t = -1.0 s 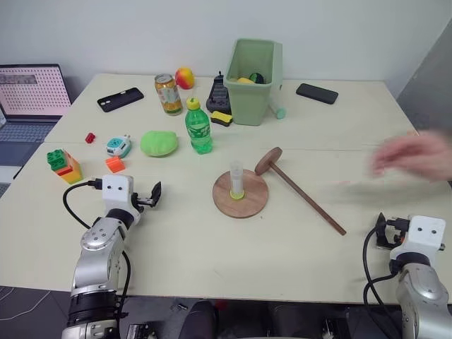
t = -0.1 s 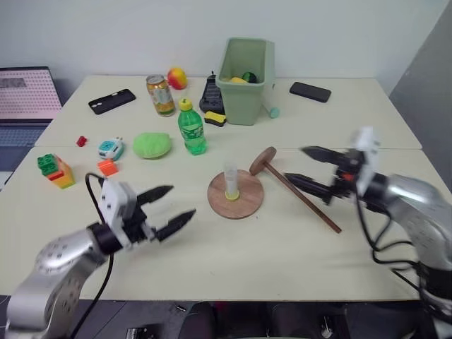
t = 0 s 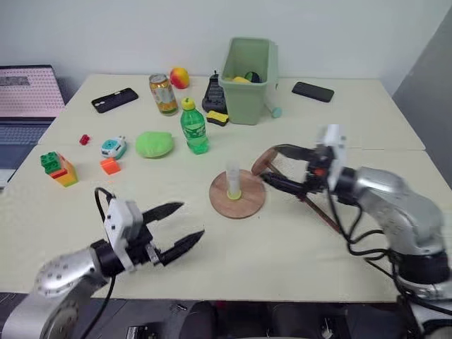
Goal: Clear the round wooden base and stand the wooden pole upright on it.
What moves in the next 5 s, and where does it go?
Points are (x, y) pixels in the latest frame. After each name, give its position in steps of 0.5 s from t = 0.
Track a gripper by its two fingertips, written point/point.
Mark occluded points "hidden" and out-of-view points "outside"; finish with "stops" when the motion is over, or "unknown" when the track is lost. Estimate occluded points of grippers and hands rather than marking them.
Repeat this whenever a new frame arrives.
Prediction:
clear tube with yellow cap: (235, 181) (235, 181) (235, 181) (273, 147) (330, 117) (328, 133) (328, 133) (328, 133) hidden (328, 133) (328, 133)
wooden pole with disc top: (287, 181) (287, 181) (287, 181) (287, 181) (287, 181) (287, 181) (287, 181) (287, 181) (287, 181) (287, 181) (287, 172)
left gripper: (184, 203)/(205, 230) (184, 203)/(206, 230) (183, 203)/(208, 229) (199, 183)/(223, 212) (223, 154)/(247, 186) (227, 147)/(249, 178) (222, 152)/(241, 183) (212, 172)/(228, 206) (212, 187)/(229, 221) (215, 191)/(236, 225) (216, 193)/(238, 227)
right gripper: (259, 175)/(273, 148) (243, 173)/(254, 154) (228, 171)/(235, 160) (267, 130)/(275, 124) (322, 97)/(335, 95) (315, 107)/(337, 101) (319, 81)/(348, 70) (299, 108)/(326, 88) (275, 169)/(294, 148) (274, 183)/(287, 168) (275, 174)/(285, 164)

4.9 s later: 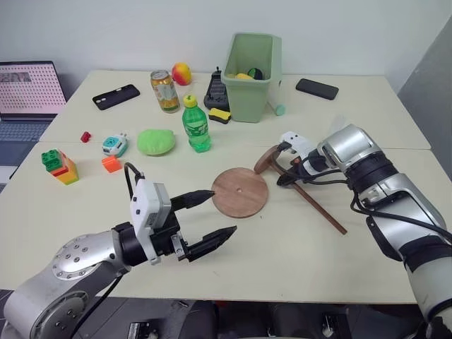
wooden pole with disc top: (287, 181) (283, 136) (248, 97) (246, 117) (240, 119) (238, 123) (236, 128) (236, 130) (237, 133) (239, 136) (242, 136)
left gripper: (215, 193)/(237, 227) (218, 194)/(239, 229) (185, 214)/(215, 238) (186, 210)/(216, 235) (186, 209)/(216, 234) (186, 210)/(215, 235) (185, 211)/(214, 235) (184, 210)/(213, 235) (181, 206)/(208, 229) (178, 201)/(204, 224) (173, 189)/(194, 213)
right gripper: (277, 184)/(287, 173) (268, 137)/(280, 128) (229, 103)/(237, 97) (229, 119)/(233, 115) (226, 123)/(210, 116) (224, 126)/(210, 119) (222, 129)/(209, 121) (222, 136)/(212, 127) (232, 166)/(232, 152) (242, 197)/(251, 176) (266, 215)/(276, 189)

